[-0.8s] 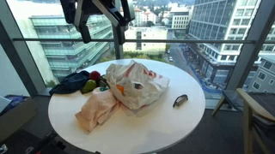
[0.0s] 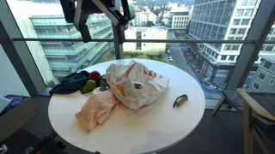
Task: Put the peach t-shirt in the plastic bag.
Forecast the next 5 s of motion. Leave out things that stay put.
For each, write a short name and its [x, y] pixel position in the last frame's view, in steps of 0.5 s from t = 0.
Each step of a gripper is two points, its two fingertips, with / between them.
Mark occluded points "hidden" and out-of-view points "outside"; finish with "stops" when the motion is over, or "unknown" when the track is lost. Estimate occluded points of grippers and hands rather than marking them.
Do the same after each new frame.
peach t-shirt: [98, 108] [98, 108] [98, 108] [98, 108] [98, 108] [98, 108] [102, 107] [103, 107] [102, 106] [104, 99] [102, 89]
gripper: [123, 43]/[91, 43] [106, 73]/[82, 70] [93, 84]/[74, 82] [93, 96]/[76, 97] [102, 100]/[85, 104] [98, 111]/[81, 114] [106, 106]/[91, 108] [103, 108]/[94, 109] [101, 110]/[95, 111] [104, 102]/[103, 102] [105, 85]/[104, 85]

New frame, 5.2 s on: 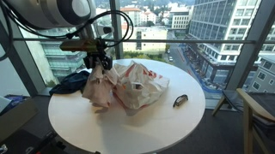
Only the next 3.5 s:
peach t-shirt: [101, 85] [111, 62] [120, 71] [124, 78] [123, 83] [125, 84] [125, 87] [125, 87]
yellow tub with pink lid: hidden [112, 100] [104, 101] [109, 103] [104, 101] [108, 103] [105, 102] [107, 103]
gripper: [104, 75]/[102, 75] [114, 48]/[112, 48] [122, 55]/[120, 55] [124, 64]/[122, 64] [123, 73]/[121, 73] [125, 74]/[123, 74] [129, 81]/[127, 81] [133, 80]/[126, 80]

